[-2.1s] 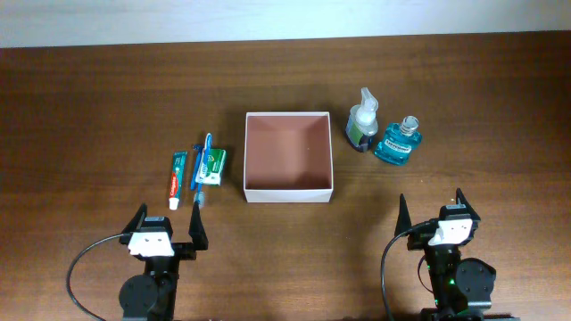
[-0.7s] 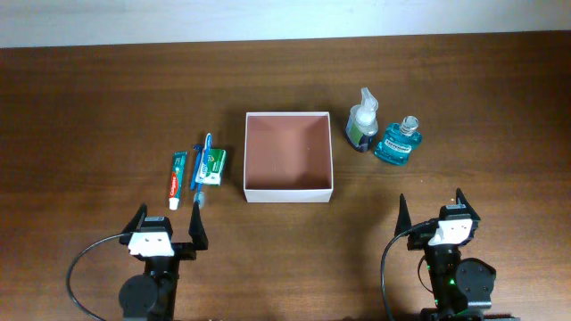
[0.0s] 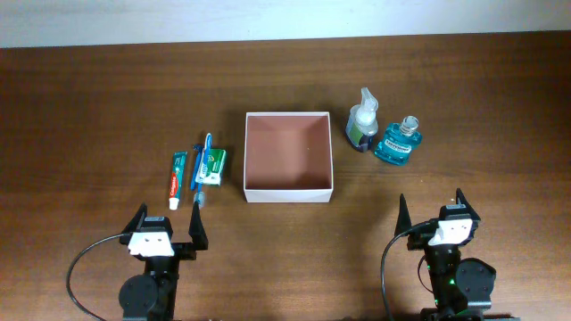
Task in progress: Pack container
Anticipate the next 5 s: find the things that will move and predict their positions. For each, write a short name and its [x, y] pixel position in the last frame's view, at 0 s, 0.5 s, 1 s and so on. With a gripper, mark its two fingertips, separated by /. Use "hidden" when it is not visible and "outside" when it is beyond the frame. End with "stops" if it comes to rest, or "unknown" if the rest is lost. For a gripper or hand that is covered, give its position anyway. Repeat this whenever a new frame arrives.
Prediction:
robot's right gripper: [403, 196]/[451, 192] [403, 196]/[451, 192] [403, 196]/[451, 192] [403, 196]/[451, 192] [403, 196]/[451, 192] [403, 196]/[451, 192] [403, 195]/[452, 191] [426, 176]/[482, 173] [425, 113]/[478, 115] [403, 103]/[446, 104] [396, 124]/[426, 129]

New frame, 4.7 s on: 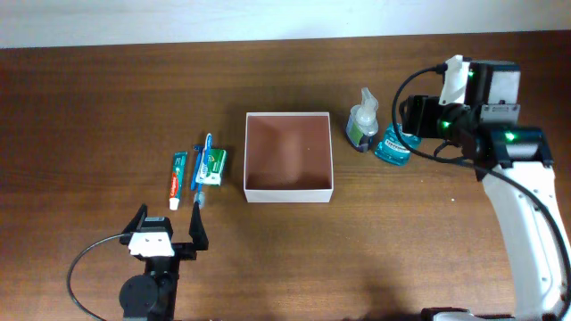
robot's right gripper: [401, 108]/[435, 110] [396, 126]/[425, 132] [395, 123]/[422, 126] [389, 127]/[417, 128] [395, 125]/[417, 127] [401, 123]/[422, 128] [405, 124]/[420, 127] [407, 125]/[420, 127] [411, 125]/[423, 126] stops

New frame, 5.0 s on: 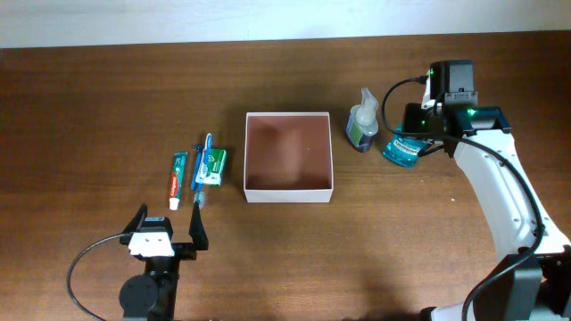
teal mouthwash bottle: [408, 144] [407, 144] [408, 146] [409, 148] [403, 153] [366, 118] [324, 110] [312, 112] [311, 118] [310, 122] [314, 123]
robot's right gripper: [409, 122]/[425, 124] [405, 123]/[426, 125] [409, 125]/[421, 126] [412, 125]/[418, 126] [405, 135]/[412, 135] [370, 97]/[378, 96] [318, 92]/[325, 90] [305, 96]/[311, 94] [304, 101]/[310, 98] [301, 107]/[308, 104] [299, 110]/[305, 107]

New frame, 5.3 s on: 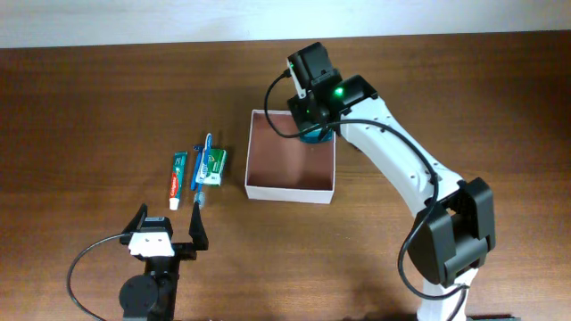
clear soap pump bottle: [362, 123] [362, 123] [362, 123] [362, 123] [362, 123] [362, 123] [362, 123] [362, 123] [363, 123] [365, 126] [370, 134]
robot's right gripper: [306, 106]/[314, 103] [302, 103]/[328, 93] [333, 61]/[365, 51] [376, 77]/[410, 71] [359, 97]/[390, 89] [358, 102]/[386, 95] [359, 110]/[378, 105] [357, 106]/[377, 101] [356, 108]/[376, 103] [361, 109]/[371, 106] [379, 115]/[390, 112]

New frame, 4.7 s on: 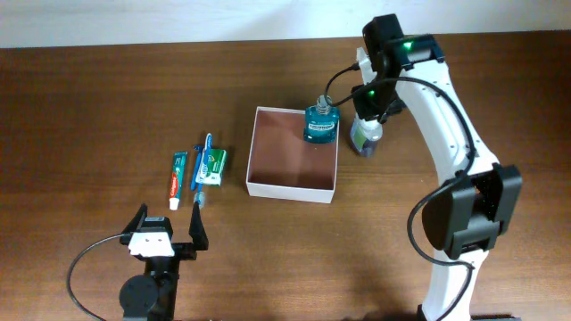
teal mouthwash bottle: [321, 122] [321, 122] [321, 122] [320, 126] [315, 146] [310, 165] stops
clear soap pump bottle: [367, 128] [372, 137] [342, 144] [307, 150] [286, 158] [265, 165] [277, 164] stops
robot's right gripper: [365, 115]/[376, 112] [377, 118]/[389, 116] [348, 124]/[358, 120] [306, 139]/[314, 128] [299, 138]/[306, 126] [307, 140]/[316, 125] [311, 139]/[321, 124] [302, 138]/[313, 125] [271, 120]/[287, 100] [292, 106]/[320, 89] [375, 102]/[375, 102]

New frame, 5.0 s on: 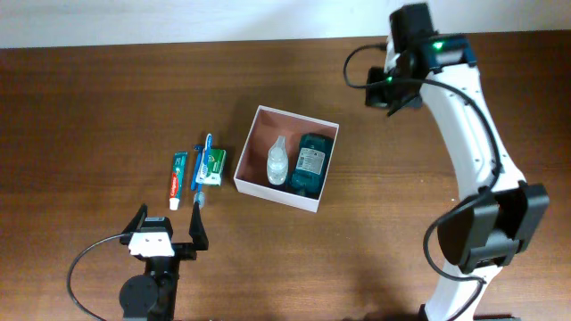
robot's right gripper: [375, 102]/[375, 102] [350, 125]/[350, 125] [348, 120]/[348, 120] [336, 126]/[336, 127] [336, 121]/[336, 121] [331, 114]/[349, 126] [352, 130]/[353, 131] [365, 142]/[365, 142] [351, 142]/[351, 142] [346, 136]/[346, 136] [343, 134]/[343, 134]

